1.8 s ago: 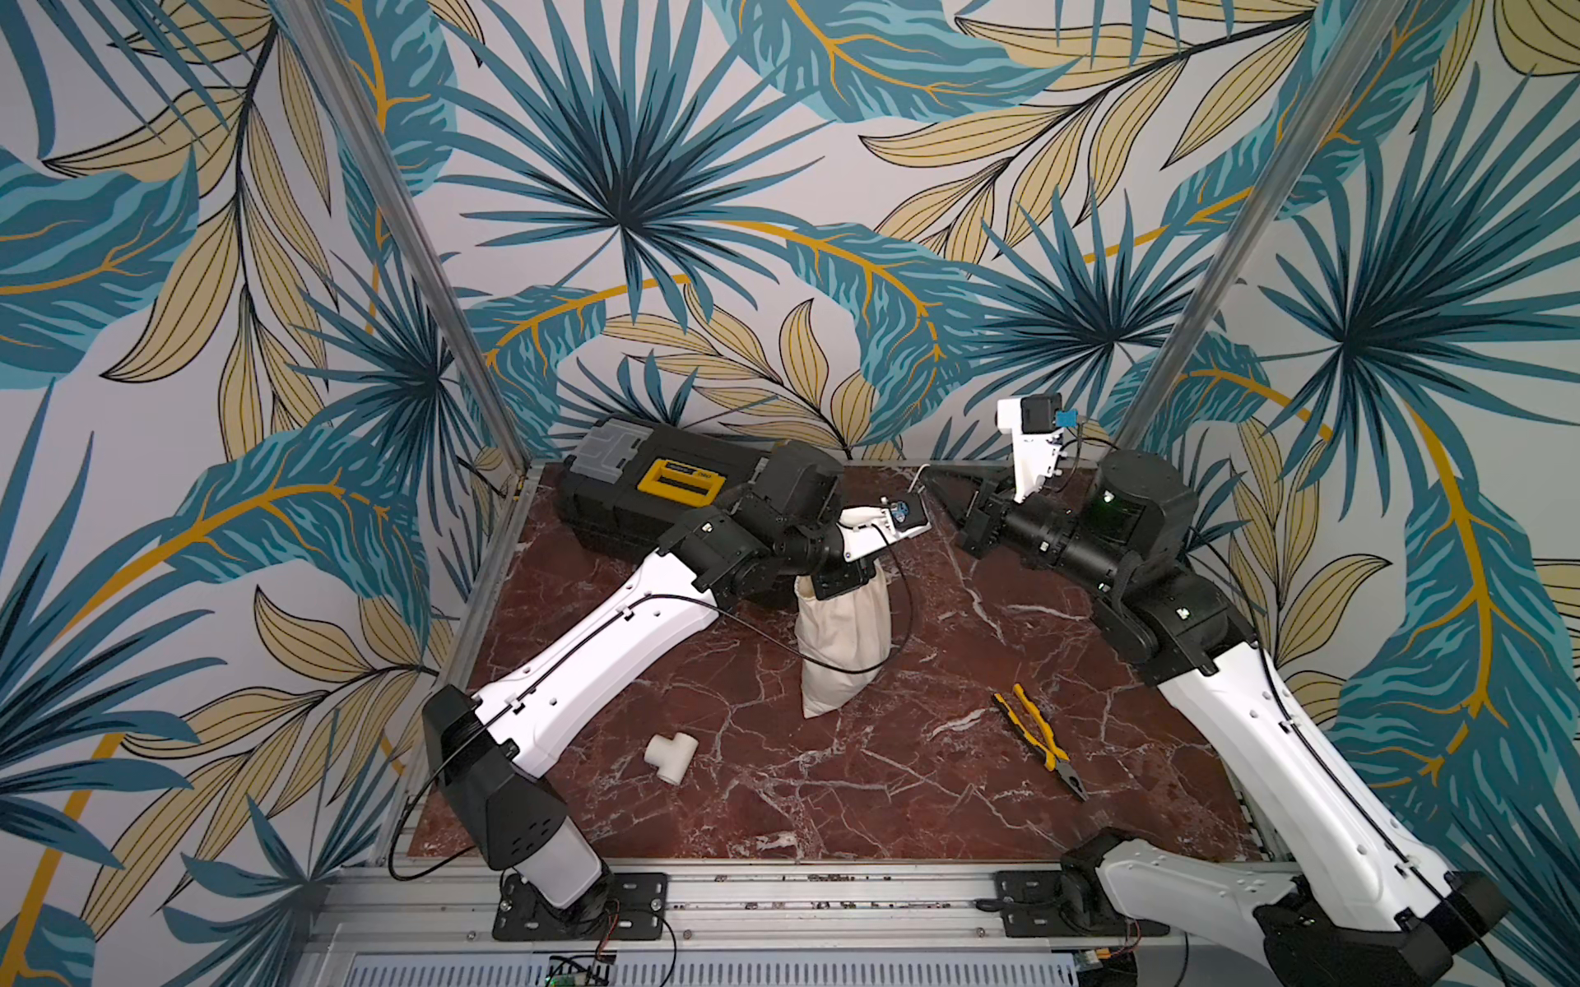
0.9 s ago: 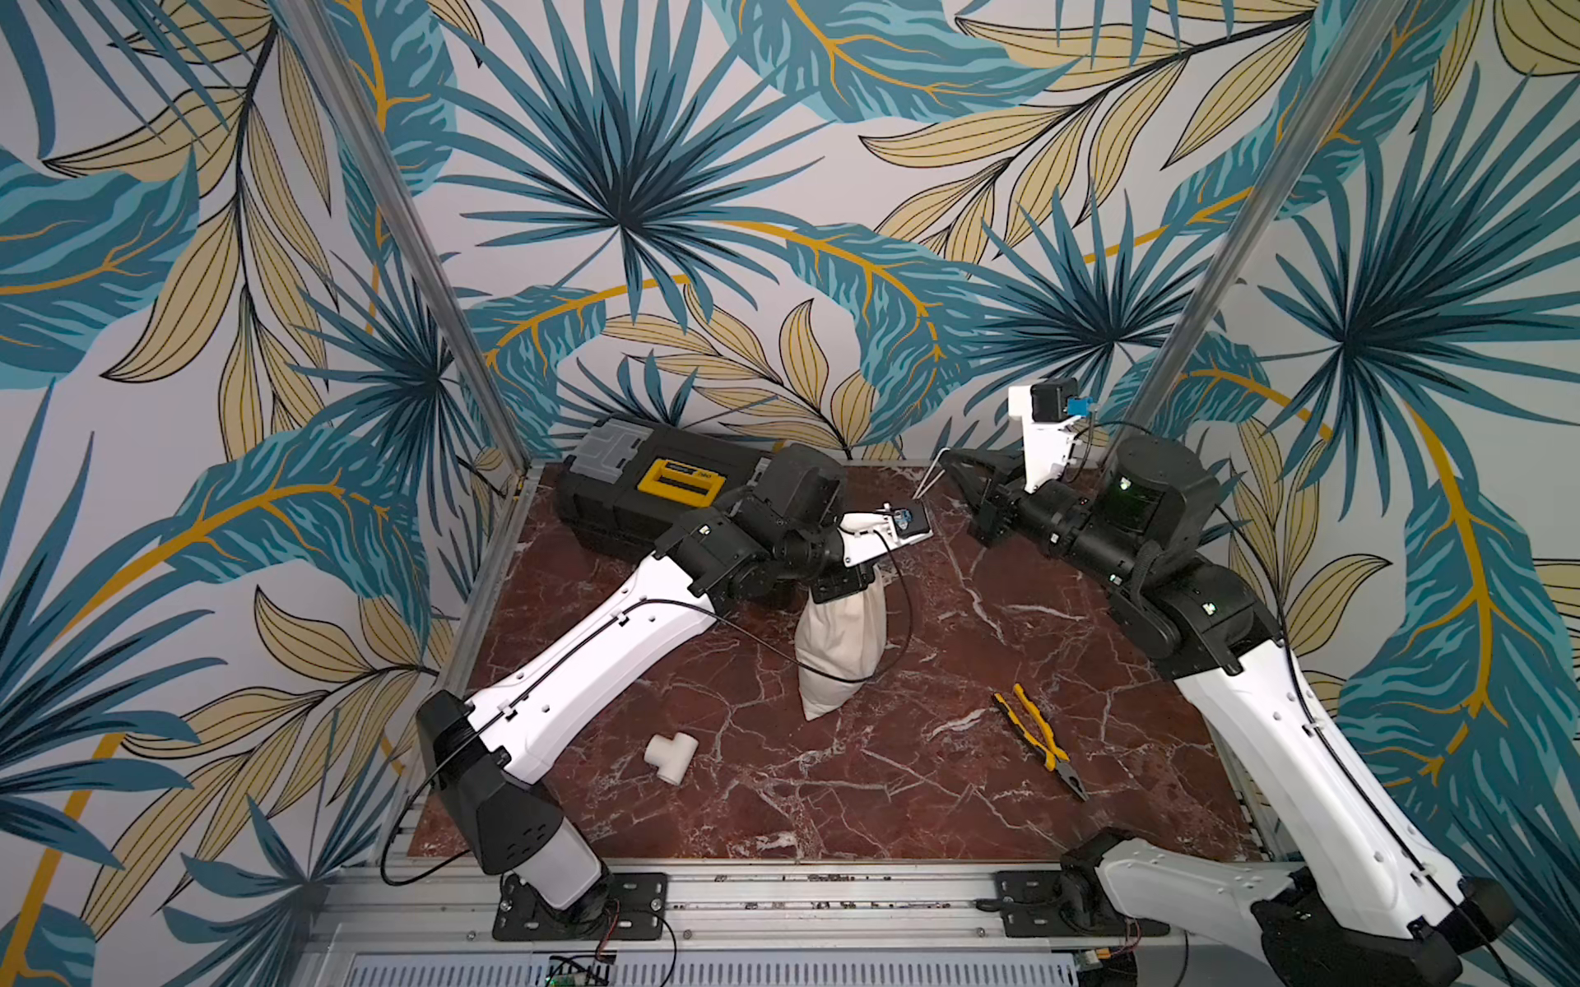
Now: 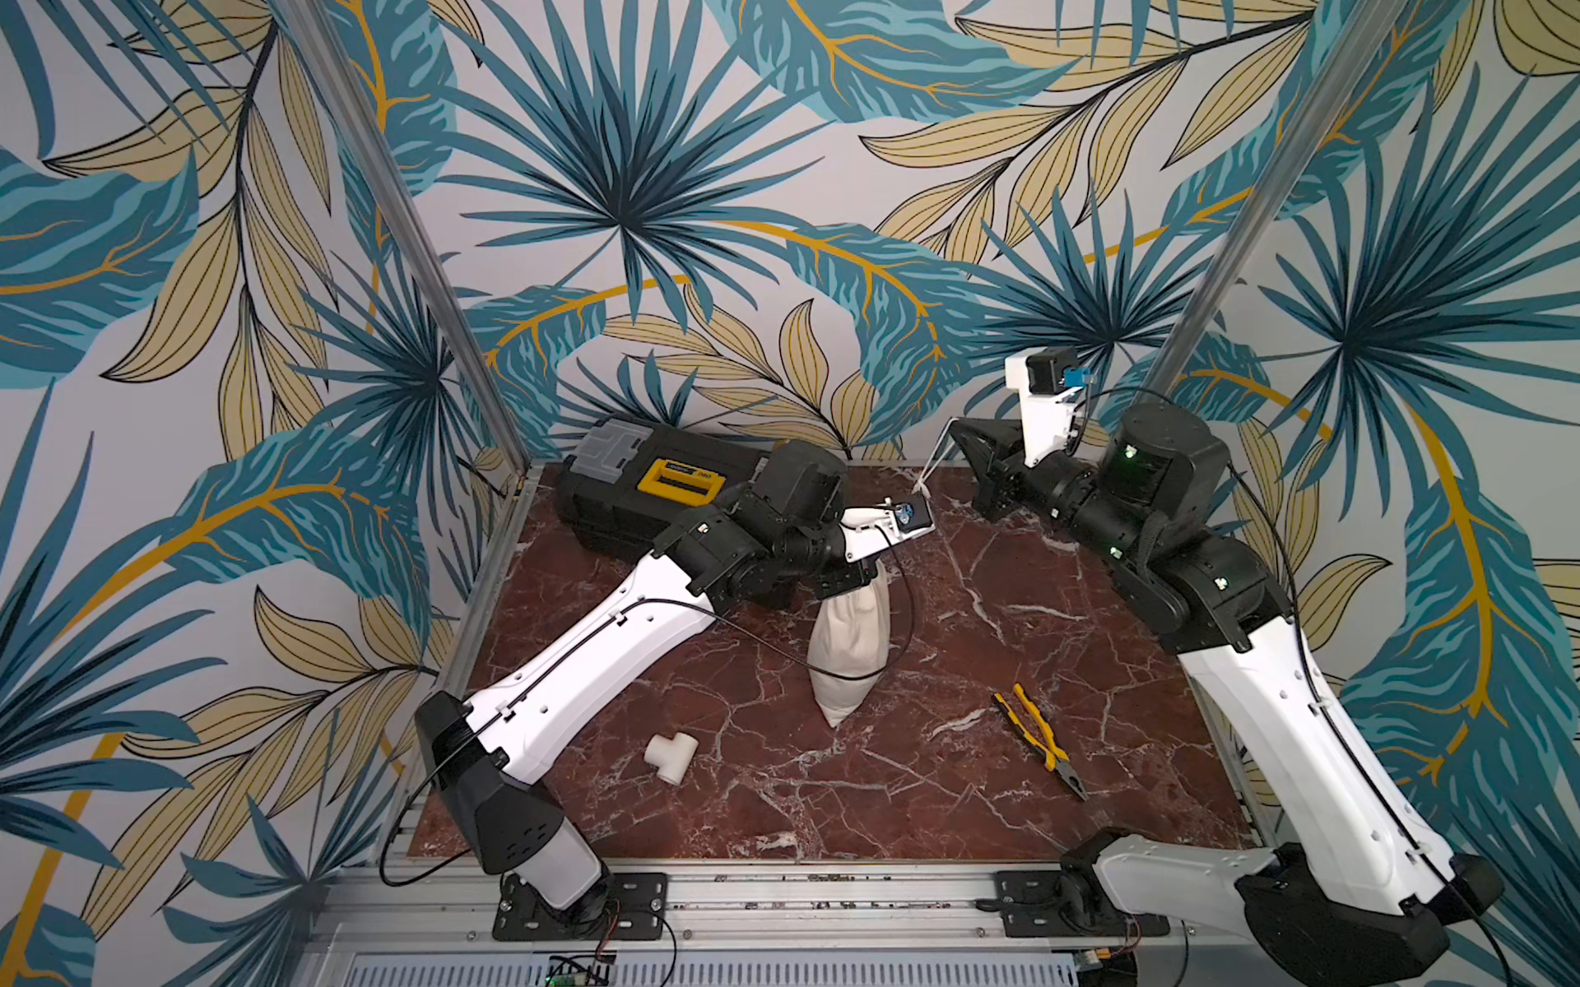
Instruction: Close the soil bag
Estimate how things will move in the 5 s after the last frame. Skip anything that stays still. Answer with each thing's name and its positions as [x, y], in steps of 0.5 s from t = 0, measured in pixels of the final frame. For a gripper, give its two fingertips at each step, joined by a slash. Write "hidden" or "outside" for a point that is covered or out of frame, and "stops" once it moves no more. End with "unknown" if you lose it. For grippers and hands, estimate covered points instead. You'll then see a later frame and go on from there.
beige drawstring cloth bag: [849, 639] [847, 637] [847, 637] [844, 637] [844, 637] [860, 662] [868, 680] stops
robot's left gripper: [878, 547]/[881, 554] [878, 547]/[880, 554] [876, 547]/[878, 554] [875, 550]/[878, 559] [878, 553]/[879, 560] [898, 584]/[898, 591] [884, 620]/[884, 626] [852, 621]/[854, 648] [849, 567]/[865, 615] [912, 564]/[932, 620] [923, 562]/[943, 612]
robot's right gripper: [956, 421]/[958, 420] [953, 402]/[955, 400] [950, 393]/[952, 391] [946, 385]/[948, 384] [944, 384]/[946, 383] [981, 419]/[983, 418] [953, 461]/[954, 460] [949, 471]/[950, 471] [945, 466]/[945, 465] [949, 461]/[949, 461] [957, 448]/[958, 447]

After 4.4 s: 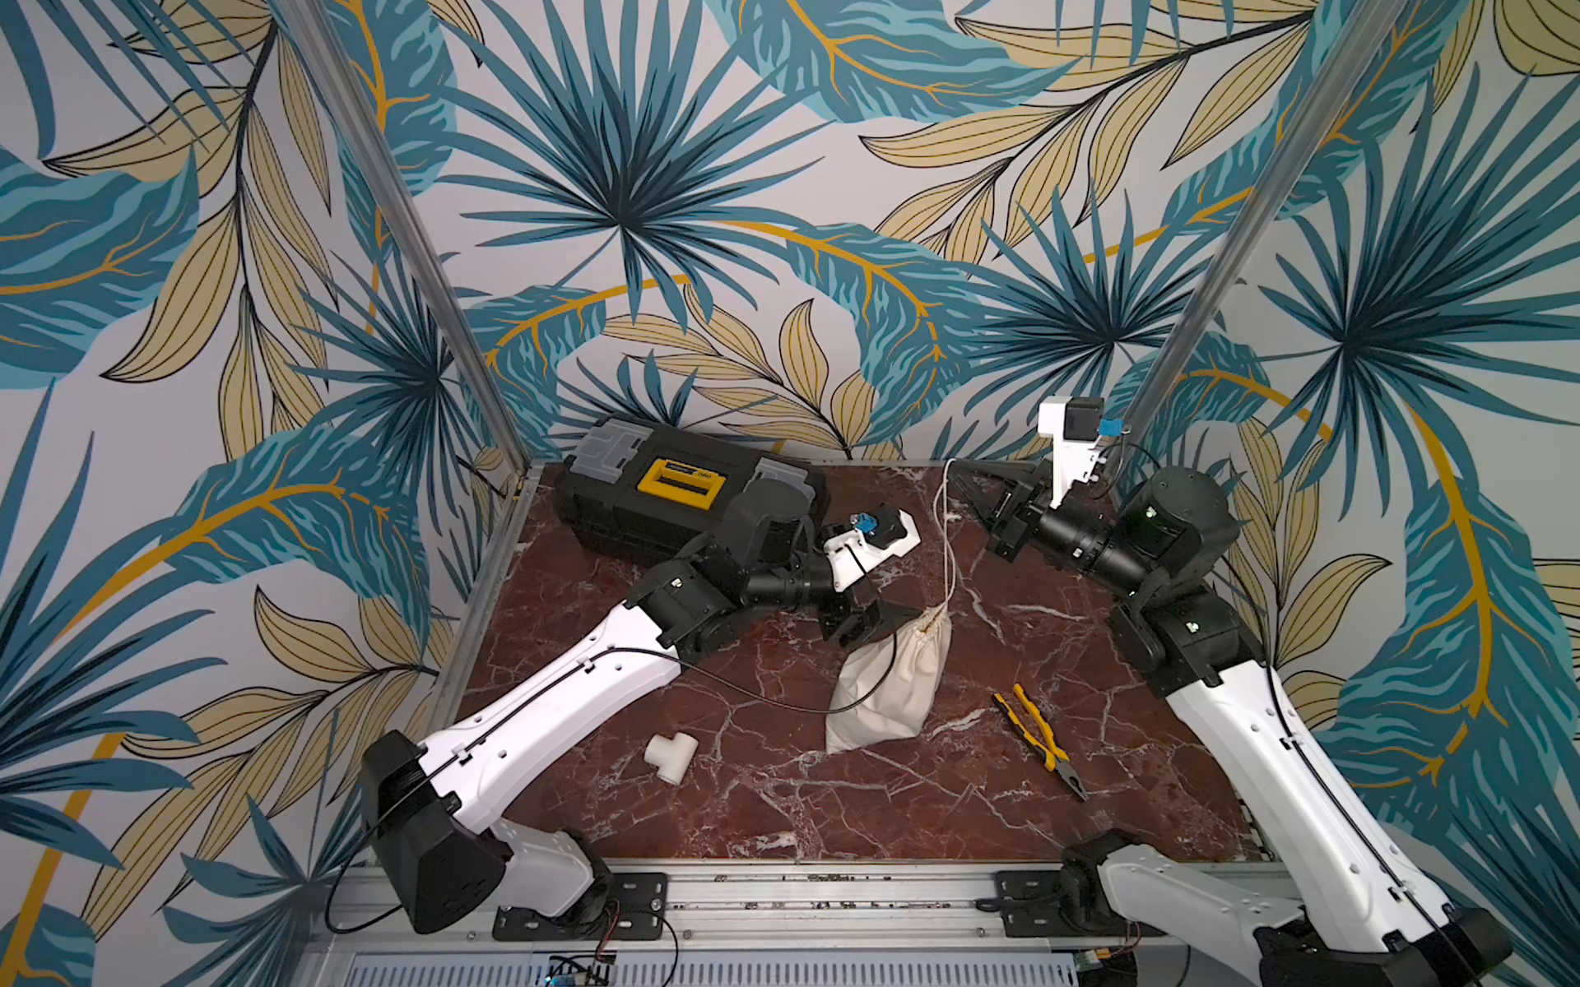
beige drawstring cloth bag: [886, 683] [878, 680] [876, 671] [874, 671] [868, 671] [866, 673] [860, 671] [843, 673] stops
robot's left gripper: [899, 556]/[919, 612] [924, 567]/[944, 620] [942, 553]/[955, 583] [940, 580]/[941, 583] [927, 583]/[928, 588] [906, 595]/[908, 604] [891, 596]/[893, 601] [874, 595]/[876, 601] [884, 586]/[887, 592] [886, 585]/[888, 591] [872, 587]/[875, 592]
robot's right gripper: [946, 466]/[947, 465] [957, 448]/[958, 447] [957, 449]/[958, 448] [959, 448]/[960, 447] [963, 436]/[964, 435] [966, 440]/[967, 439] [975, 433]/[976, 433] [973, 514]/[975, 514] [918, 595]/[929, 592] [959, 580]/[1003, 559] [979, 538]/[1036, 518]

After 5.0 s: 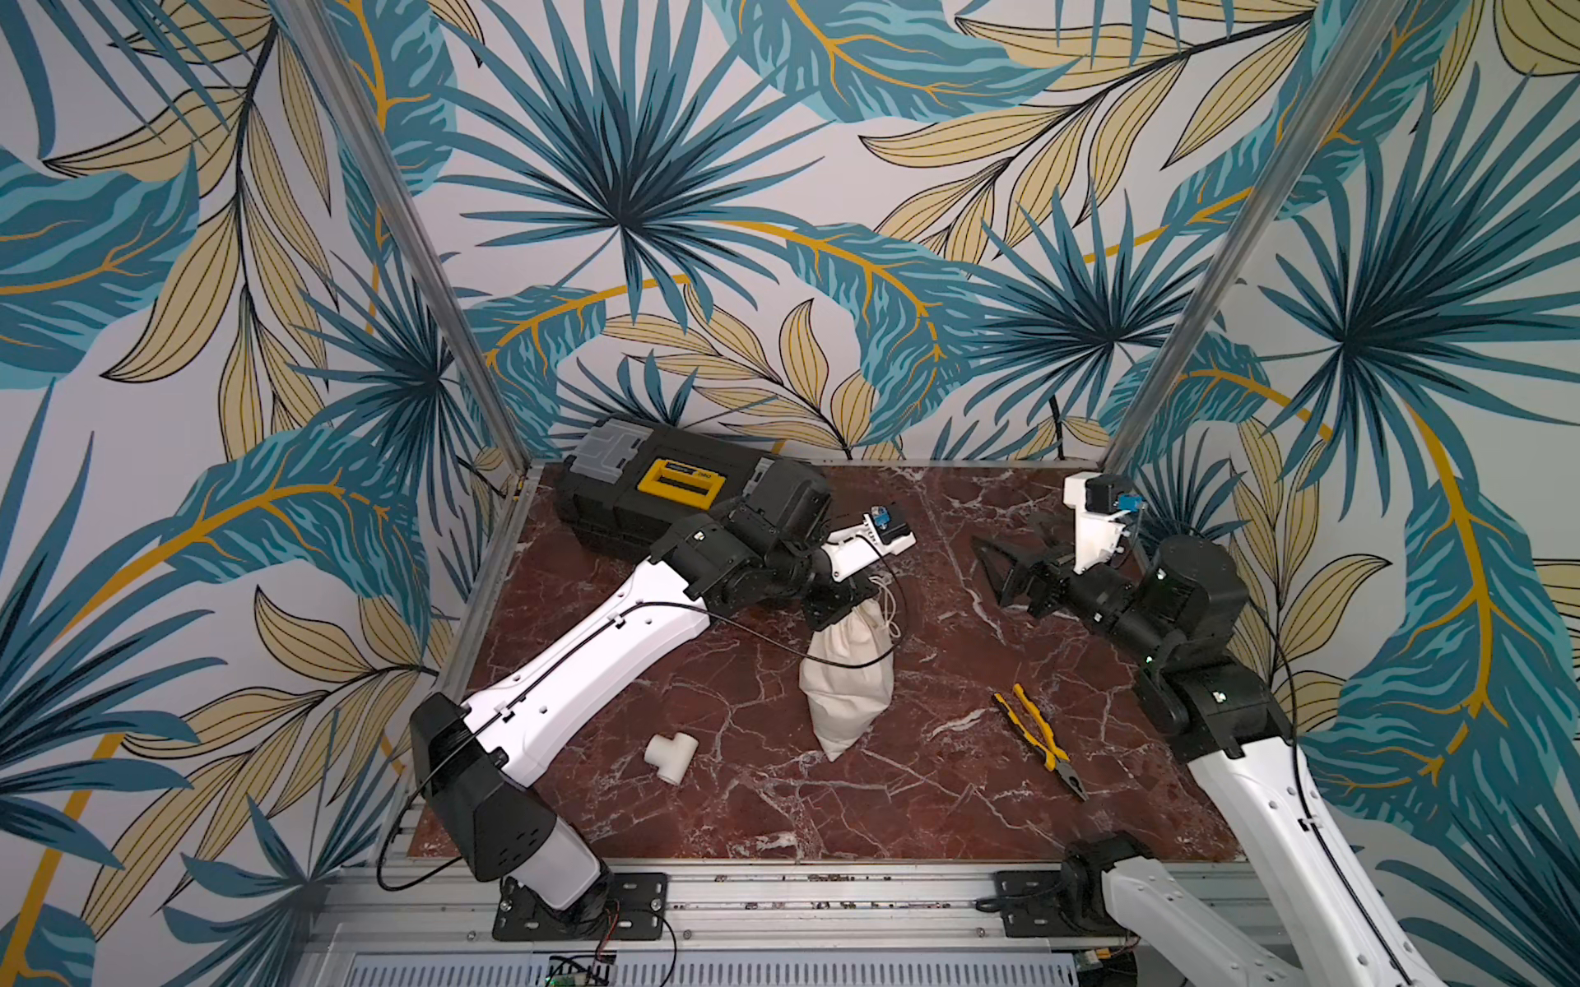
beige drawstring cloth bag: [847, 676] [847, 676] [842, 674] [842, 674] [839, 674] [843, 679] [853, 680] [870, 645] [893, 554] [939, 469] [969, 446]
robot's left gripper: [872, 586]/[875, 592] [871, 585]/[874, 591] [878, 578]/[881, 584] [878, 581]/[881, 586] [876, 578]/[879, 584] [869, 576]/[873, 581] [844, 593]/[847, 597] [813, 556]/[856, 599] [748, 486]/[810, 521] [718, 531]/[782, 551] [694, 548]/[761, 563]
robot's right gripper: [973, 539]/[1028, 518] [935, 567]/[975, 538] [916, 612]/[946, 562] [885, 649]/[901, 589] [843, 676]/[851, 612] [847, 637]/[848, 635] [859, 635]/[860, 632] [879, 606]/[881, 604] [910, 515]/[913, 514] [968, 419]/[971, 418] [997, 401]/[1000, 401]

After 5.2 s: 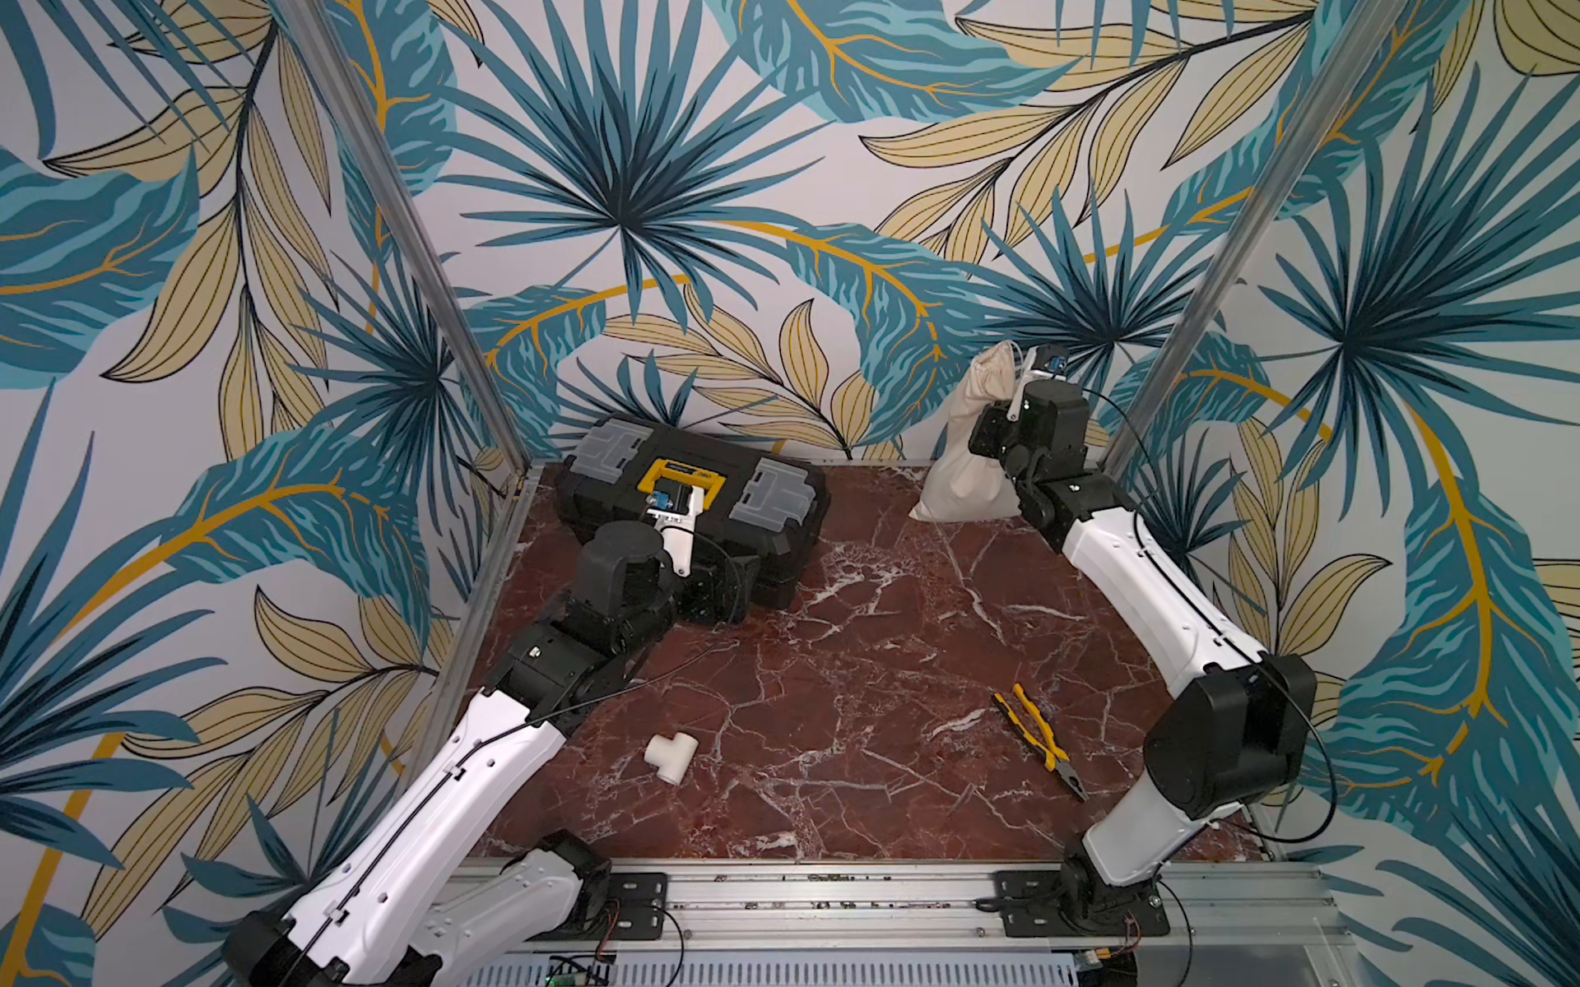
beige drawstring cloth bag: [975, 447] [967, 464] [953, 484] [941, 502] [945, 506] [950, 519] [951, 516] [947, 481] [936, 476] [923, 489] [916, 506]
robot's left gripper: [687, 547]/[755, 561] [676, 554]/[746, 569] [702, 551]/[766, 577] [708, 544]/[772, 571] [713, 546]/[776, 572] [717, 545]/[780, 572] [719, 551]/[780, 578] [712, 556]/[774, 584] [711, 556]/[773, 585] [704, 567]/[767, 598] [694, 583]/[757, 616]
robot's right gripper: [997, 405]/[999, 406] [984, 433]/[987, 434] [970, 444]/[972, 445] [956, 479]/[958, 480] [949, 479]/[970, 491] [955, 462]/[989, 480] [967, 490]/[969, 491] [974, 395]/[977, 396] [949, 406]/[952, 407] stops

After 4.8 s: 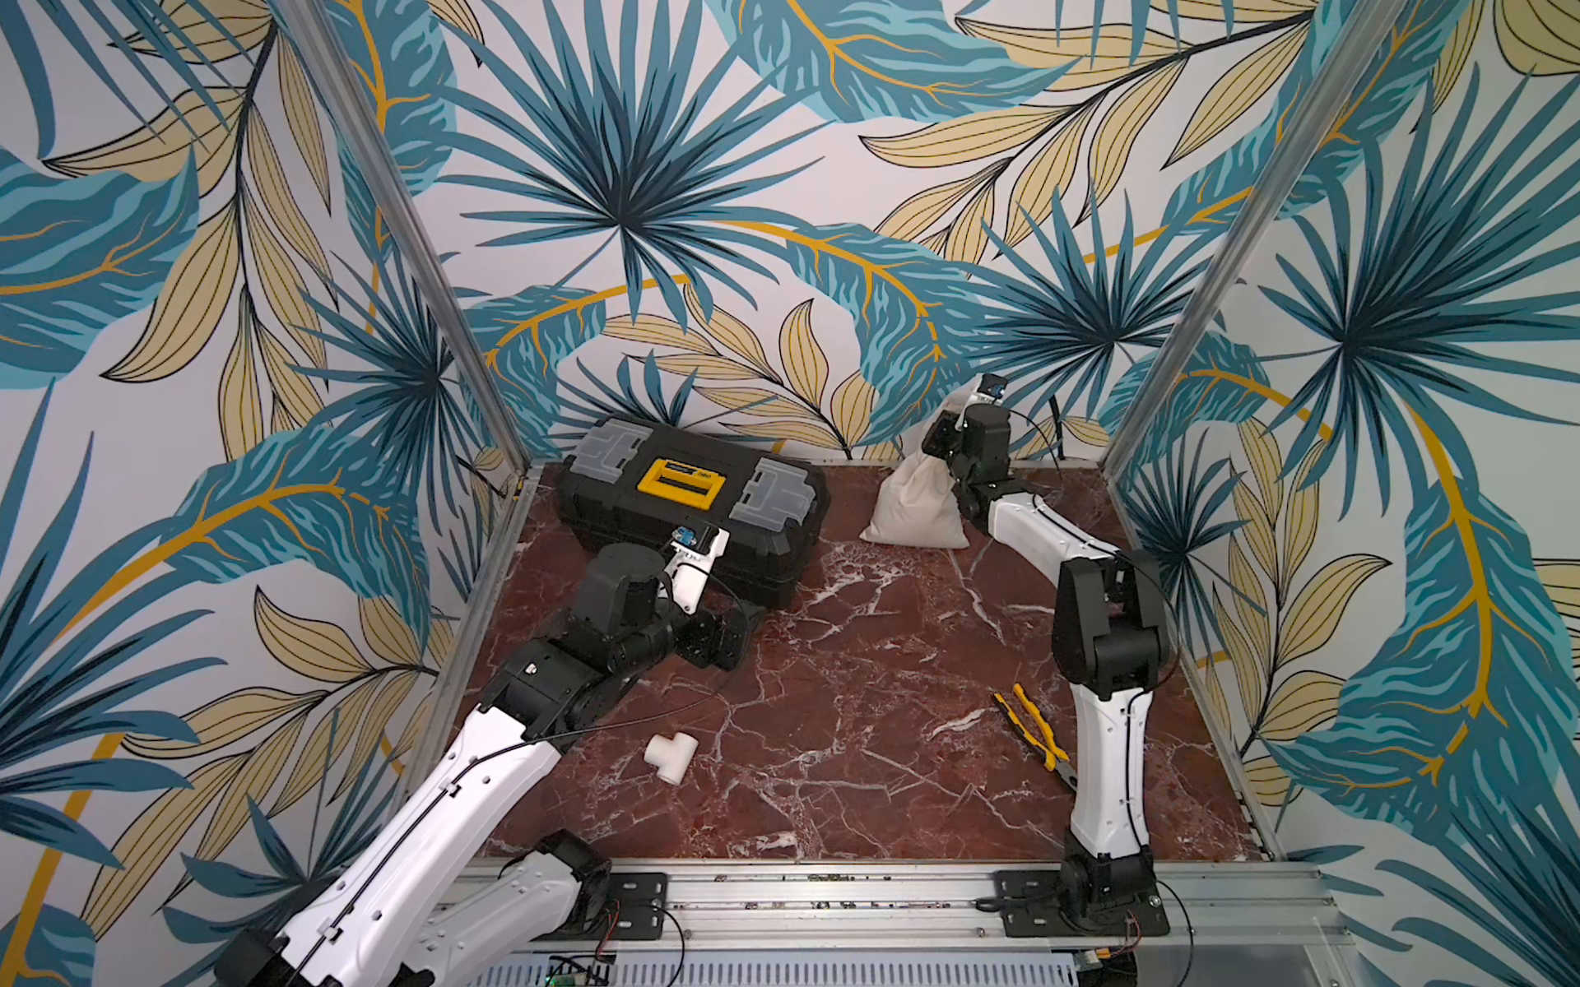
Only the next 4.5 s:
beige drawstring cloth bag: [918, 496] [911, 526] [913, 540] [923, 560] [921, 568] stops
robot's left gripper: [699, 579]/[761, 612] [690, 587]/[753, 619] [701, 585]/[762, 618] [714, 573]/[774, 604] [712, 565]/[772, 593] [630, 576]/[696, 579] [599, 590]/[664, 585] [586, 589]/[649, 582] [602, 587]/[661, 592] [614, 586]/[672, 596]
robot's right gripper: [943, 413]/[946, 414] [928, 470]/[931, 471] [903, 488]/[922, 493] [909, 473]/[952, 479] [950, 492]/[1002, 498] [1041, 500]/[1098, 515] [1046, 525]/[1103, 537] [1027, 567]/[1084, 571] [1033, 585]/[1094, 590] [1036, 588]/[1098, 595]

